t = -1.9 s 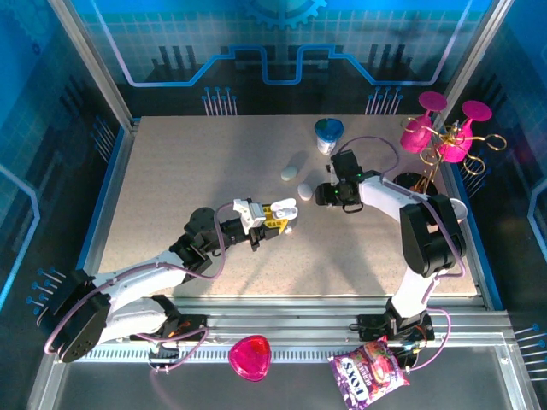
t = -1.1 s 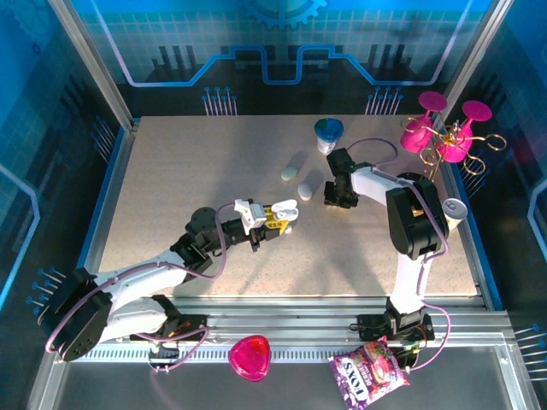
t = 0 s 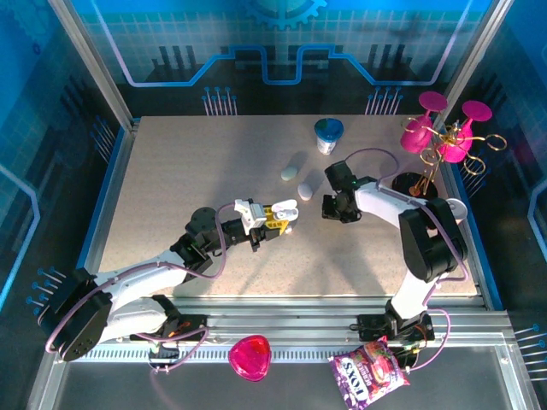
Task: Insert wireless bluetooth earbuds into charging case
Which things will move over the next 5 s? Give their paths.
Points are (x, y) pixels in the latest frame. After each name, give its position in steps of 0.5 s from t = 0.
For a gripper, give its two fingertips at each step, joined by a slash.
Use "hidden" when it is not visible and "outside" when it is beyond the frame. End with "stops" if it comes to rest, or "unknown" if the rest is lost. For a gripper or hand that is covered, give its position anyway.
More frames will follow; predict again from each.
white earbud: hidden hidden hidden hidden hidden hidden (319, 240) (319, 240) (319, 239) hidden (295, 205)
right gripper: (327, 207)/(327, 214) (327, 205)/(327, 212) (327, 203)/(327, 210) (322, 217)/(322, 225) (317, 231)/(317, 240) (315, 230)/(315, 240) (313, 233)/(321, 237) (313, 236)/(322, 238) (315, 236)/(322, 237) (315, 215)/(318, 219) (303, 201)/(304, 207)

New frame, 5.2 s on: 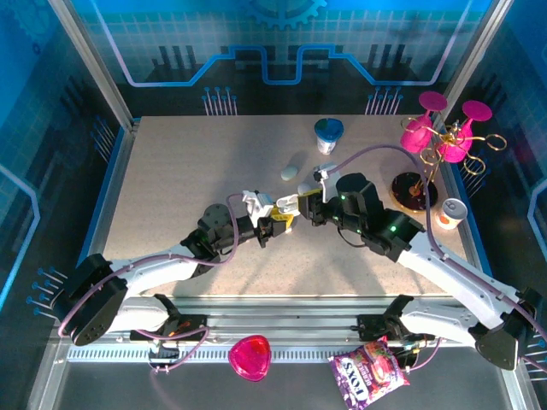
white earbud: (295, 205) (292, 205) (291, 203) (292, 203) (294, 205) (295, 206) (295, 207) (295, 207) (294, 208) (295, 213) (297, 217)
right gripper: (296, 201)/(297, 207) (293, 200)/(294, 207) (293, 199)/(294, 206) (299, 194)/(297, 206) (307, 196)/(307, 203) (308, 200)/(308, 206) (303, 208)/(303, 214) (303, 208)/(303, 214) (297, 207)/(297, 213) (297, 196)/(297, 202) (296, 190)/(297, 196)

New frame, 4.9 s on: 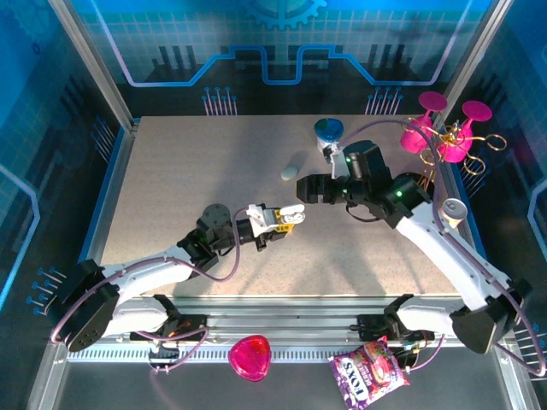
white oblong charging case: (292, 214) (292, 214) (290, 213) (289, 225) (289, 229) (313, 203) (327, 205) stops
left gripper: (292, 212)/(295, 224) (291, 211)/(294, 223) (288, 209)/(291, 220) (287, 220)/(290, 234) (286, 219)/(290, 241) (272, 208)/(285, 238) (265, 214)/(280, 242) (261, 211)/(277, 239) (256, 207)/(274, 233) (250, 204)/(270, 228) (244, 201)/(267, 222)
right gripper: (297, 188)/(297, 194) (296, 201)/(297, 207) (303, 214)/(304, 221) (296, 222)/(294, 233) (294, 225)/(291, 236) (316, 202)/(312, 210) (329, 202)/(325, 210) (330, 198)/(328, 209) (323, 195)/(319, 206) (314, 192)/(308, 203) (305, 190)/(297, 201)

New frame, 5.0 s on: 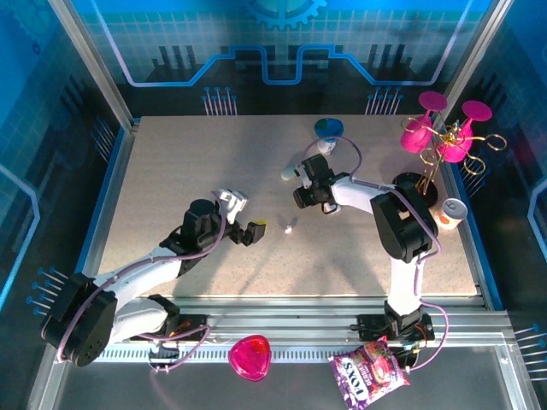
white rounded charging case: hidden hidden hidden (290, 224) (288, 225) (286, 227) (284, 229) (284, 230) (285, 231) (285, 231) (275, 220)
left gripper: (244, 201)/(267, 222) (248, 204)/(270, 226) (252, 207)/(273, 231) (272, 216)/(280, 245) (281, 220)/(283, 248) (282, 221)/(284, 245) (283, 222)/(286, 242) (284, 223)/(286, 241) (283, 223)/(286, 241) (282, 224)/(284, 244) (273, 216)/(278, 235)
right gripper: (305, 190)/(297, 201) (307, 193)/(300, 202) (309, 196)/(303, 204) (301, 213)/(295, 226) (297, 221)/(290, 236) (295, 222)/(288, 238) (293, 223)/(286, 240) (291, 222)/(286, 242) (292, 221)/(288, 241) (296, 213)/(291, 233) (319, 195)/(305, 214)

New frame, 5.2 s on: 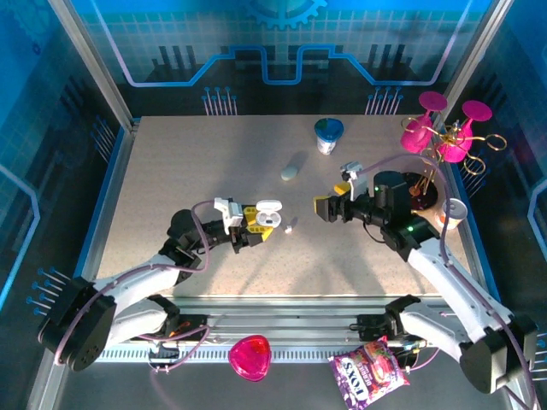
white rounded charging case: (268, 214) (265, 212) (266, 213) (265, 214) (265, 214) (265, 214) (265, 210) (271, 210) (272, 205) stops
white earbud: (288, 229) (288, 229) (288, 229) (288, 229) (288, 229) (287, 230) hidden hidden hidden (245, 237) (245, 237)
left gripper: (268, 211)/(273, 228) (265, 209)/(270, 227) (266, 210)/(271, 227) (265, 211)/(271, 228) (265, 211)/(271, 228) (265, 211)/(271, 228) (265, 208)/(271, 225) (269, 211)/(277, 222) (271, 206)/(279, 217) stops
right gripper: (333, 187)/(315, 203) (307, 204)/(299, 215) (289, 212)/(284, 223) (289, 222)/(285, 228) (289, 224)/(285, 229) (289, 226)/(285, 231) (291, 218)/(289, 223) (302, 202)/(301, 208) (277, 203)/(277, 209) stops

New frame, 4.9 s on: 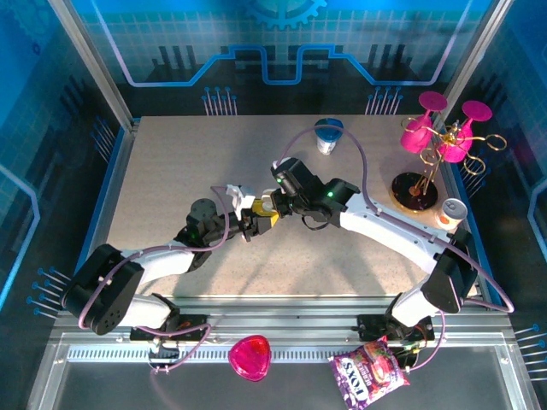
white rounded charging case: (271, 202) (271, 201) (271, 198) (261, 193) (258, 197) (259, 203) (260, 205) (261, 205) (261, 205) (261, 204) (261, 199)
left gripper: (270, 203)/(279, 214) (270, 202)/(279, 214) (269, 201)/(278, 213) (259, 194)/(269, 208) (257, 197)/(265, 213) (258, 202)/(265, 218) (259, 204)/(266, 220) (260, 204)/(267, 220) (260, 204)/(267, 220) (260, 203)/(267, 220) (260, 199)/(268, 214)
right gripper: (273, 202)/(273, 208) (269, 202)/(269, 208) (277, 200)/(272, 209) (279, 204)/(275, 213) (263, 212)/(259, 221) (250, 222)/(246, 231) (248, 231)/(243, 239) (248, 234)/(242, 241) (248, 235)/(245, 239) (254, 231)/(251, 236) (277, 211)/(276, 217)

